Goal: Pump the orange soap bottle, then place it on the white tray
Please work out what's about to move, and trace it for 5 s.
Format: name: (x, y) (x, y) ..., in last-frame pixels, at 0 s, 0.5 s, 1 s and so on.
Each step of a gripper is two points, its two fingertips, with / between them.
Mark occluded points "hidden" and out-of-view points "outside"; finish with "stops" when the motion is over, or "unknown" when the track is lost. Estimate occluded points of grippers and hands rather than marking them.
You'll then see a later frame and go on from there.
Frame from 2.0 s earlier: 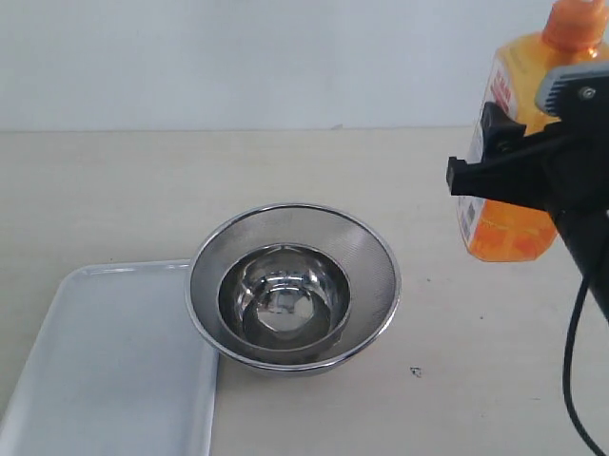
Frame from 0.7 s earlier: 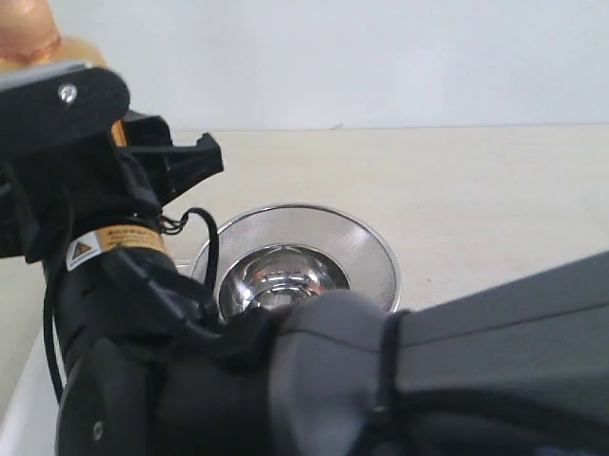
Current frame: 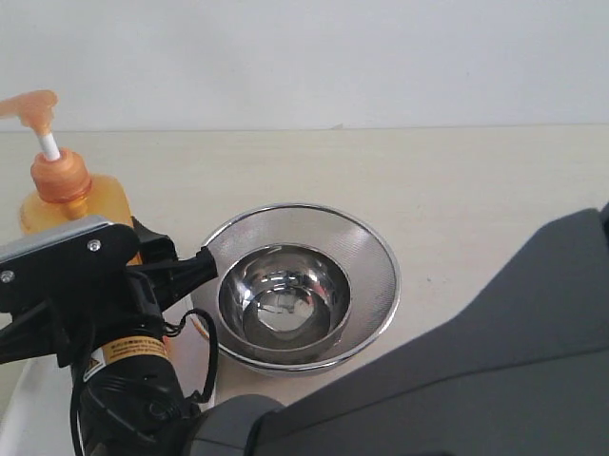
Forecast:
orange soap pump bottle: (98, 270) (89, 280) (92, 282) hidden hidden (92, 282) stops
robot's right gripper: (43, 248)/(125, 221) (31, 266)/(114, 236) (19, 252)/(120, 216) (12, 206)/(126, 167) (66, 198)/(96, 187) (93, 183)/(99, 181) (166, 167)/(166, 167) (223, 209)/(224, 209) (202, 211)/(202, 210) (173, 262)/(173, 262) (158, 258)/(158, 258)

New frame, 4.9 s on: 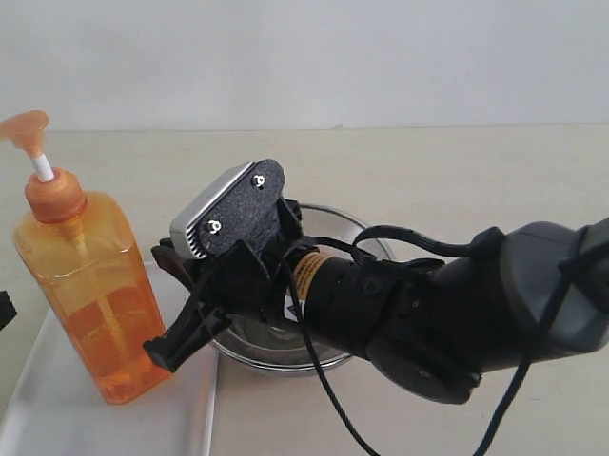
orange soap pump bottle: (92, 282) (95, 270) (101, 266) (103, 265) (95, 270) (83, 273) (74, 272) (54, 269) stops
white rectangular tray: (119, 367) (119, 365) (119, 364) (119, 364) (98, 370) (93, 371) stops
robot's left gripper: outside (25, 242)/(30, 241) (19, 238)/(24, 238) (17, 238)/(21, 238) (13, 232)/(18, 231) outside/(1, 248) outside outside outside outside outside
robot's right gripper: (157, 252)/(158, 252) (140, 282)/(140, 282) (176, 241)/(176, 241) (157, 249)/(157, 248) (141, 276)/(141, 276) (142, 282)/(142, 282) (130, 290)/(130, 290) (93, 332)/(93, 332) (125, 296)/(125, 296) (247, 214)/(247, 214) (280, 218)/(280, 218)

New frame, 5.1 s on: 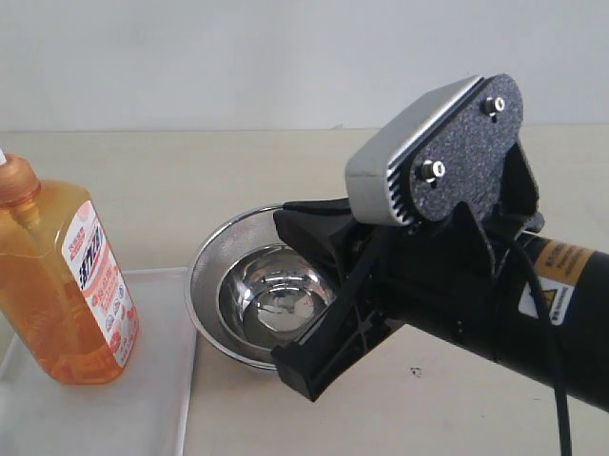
orange soap pump bottle: (55, 268) (55, 268) (71, 263) (88, 258) (89, 253) stops
white rectangular tray: (92, 372) (92, 372) (109, 370) (127, 367) stops
robot's left gripper: outside outside (5, 393)/(10, 393) (37, 345)/(42, 345) (25, 323)/(30, 323) outside outside outside outside outside outside
robot's right gripper: (280, 218)/(280, 218) (280, 226)/(280, 226) (280, 226)/(280, 226) (280, 229)/(280, 229) (319, 199)/(319, 199) (448, 95)/(448, 95) (466, 96)/(466, 96) stops

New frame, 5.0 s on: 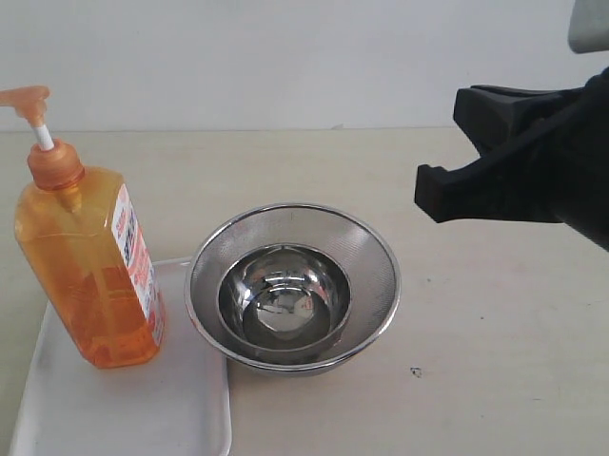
robot's right gripper: (466, 97)/(466, 97) (466, 97)/(466, 97) (466, 97)/(466, 97) (545, 64)/(545, 64) outside outside outside outside outside stops

